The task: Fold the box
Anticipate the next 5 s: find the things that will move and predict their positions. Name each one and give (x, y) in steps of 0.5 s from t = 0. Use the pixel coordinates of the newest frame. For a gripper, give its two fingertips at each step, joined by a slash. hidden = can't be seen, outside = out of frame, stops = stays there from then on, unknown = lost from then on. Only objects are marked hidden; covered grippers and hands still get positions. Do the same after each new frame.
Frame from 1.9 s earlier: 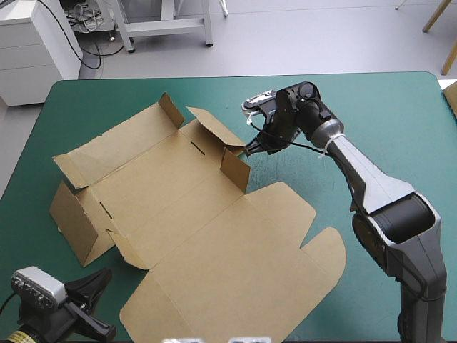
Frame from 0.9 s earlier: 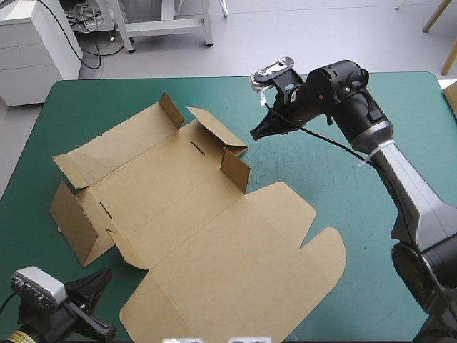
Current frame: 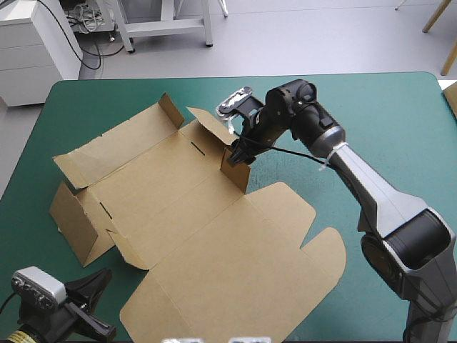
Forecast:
brown cardboard box: (200, 229) (200, 229) (200, 229) (202, 228) (214, 225) (214, 238) (219, 242) (228, 233) (230, 230) stops
right gripper: (243, 162)/(236, 150) (236, 171)/(239, 156) (232, 176)/(239, 166) (232, 177)/(237, 171) (238, 175)/(241, 170) (231, 181)/(232, 176) (230, 181)/(230, 176) (236, 173)/(236, 168) (231, 161)/(235, 147) (261, 183)/(266, 169) (310, 221)/(315, 213)

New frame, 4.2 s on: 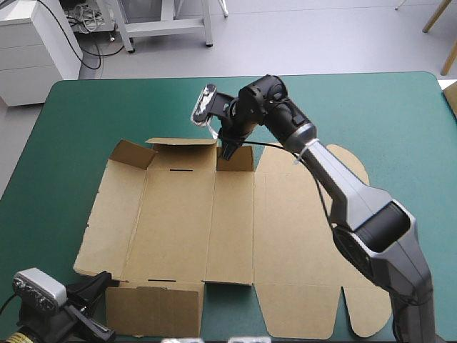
left gripper: (106, 272)/(111, 276) (106, 273)/(111, 277) (106, 274)/(111, 278) (103, 271)/(111, 276) (95, 262)/(114, 269) (93, 241)/(119, 250) (96, 212)/(105, 223) (101, 200)/(98, 211) (112, 218)/(105, 225) (126, 236)/(119, 237) (117, 236)/(113, 236)
right gripper: (228, 156)/(233, 139) (277, 195)/(282, 183) (326, 234)/(330, 226) (356, 261)/(360, 257) (355, 270)/(360, 266) (355, 277)/(359, 272) stops

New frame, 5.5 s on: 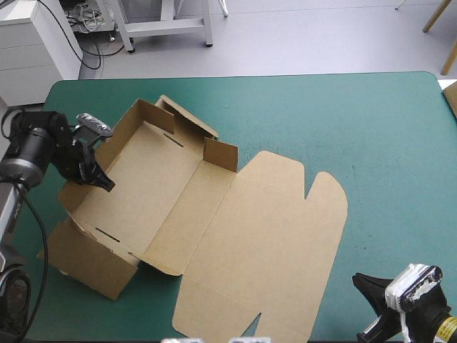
brown cardboard box: (204, 222) (216, 229) (229, 236) (239, 242) stops
left gripper: (99, 183)/(95, 181) (132, 180)/(129, 176) (164, 177)/(163, 172) (189, 174)/(189, 168) (187, 171)/(187, 164) stops
right gripper: (353, 278)/(357, 274) (354, 277)/(358, 273) (354, 277)/(359, 273) (355, 276)/(360, 271) (353, 275)/(366, 267) (356, 270)/(374, 260) (353, 222)/(377, 216) (342, 175)/(364, 169) (330, 142)/(340, 136) (327, 129)/(331, 125) (324, 126)/(328, 123)

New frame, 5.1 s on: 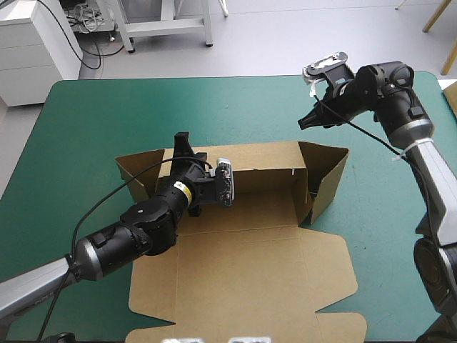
right gripper: (323, 126)/(327, 123) (320, 136)/(324, 133) (315, 154)/(319, 151) (313, 177)/(317, 174) (311, 193)/(314, 188) (301, 194)/(305, 188) (292, 194)/(297, 188) (288, 193)/(295, 187) (285, 192)/(294, 185) stops

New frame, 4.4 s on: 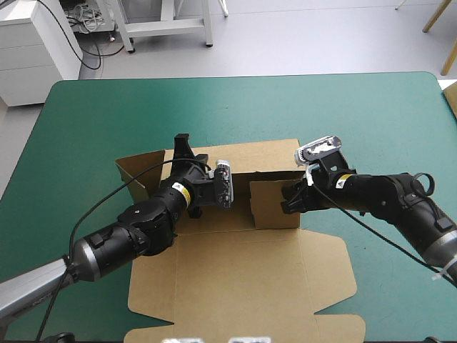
brown cardboard box: (233, 245) (234, 244) (235, 243) (235, 243) (233, 245) (233, 245) (239, 243) (258, 242) (258, 234) stops
left gripper: (187, 169)/(186, 162) (186, 169)/(185, 162) (184, 168)/(183, 161) (194, 177)/(194, 162) (211, 193)/(214, 165) (223, 209)/(230, 182) (205, 198)/(210, 171) (150, 182)/(154, 163) (131, 200)/(133, 188) (108, 242)/(114, 245) (99, 250)/(105, 253)
right gripper: (282, 191)/(293, 184) (284, 191)/(294, 184) (286, 191)/(296, 183) (287, 189)/(295, 181) (286, 184)/(294, 178) (284, 180)/(291, 174) (289, 176)/(296, 171) (299, 160)/(305, 158) (294, 144)/(299, 142) (292, 146)/(298, 145) (293, 139)/(302, 138)

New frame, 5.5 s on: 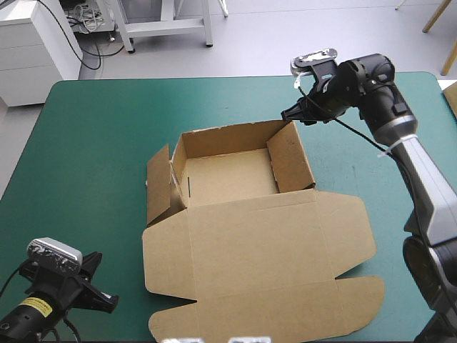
brown cardboard box: (258, 237) (258, 237) (258, 237) (258, 236) (267, 223) (283, 205) (291, 202) (292, 202) (291, 202) (279, 199) (265, 196)
left gripper: (96, 253)/(101, 256) (96, 255)/(101, 258) (96, 256)/(101, 259) (96, 256)/(101, 259) (96, 256)/(101, 259) (93, 250)/(114, 259) (102, 249)/(128, 259) (128, 225)/(134, 227) (126, 187)/(130, 192) (133, 172)/(135, 177) (140, 165)/(142, 170)
right gripper: (301, 122)/(316, 121) (297, 146)/(315, 143) (296, 161)/(310, 158) (296, 169)/(304, 167) (304, 153)/(311, 151) (330, 135)/(338, 133) (338, 131)/(345, 129) (338, 131)/(346, 129) (338, 131)/(346, 129) (331, 129)/(338, 127) (318, 127)/(326, 125)

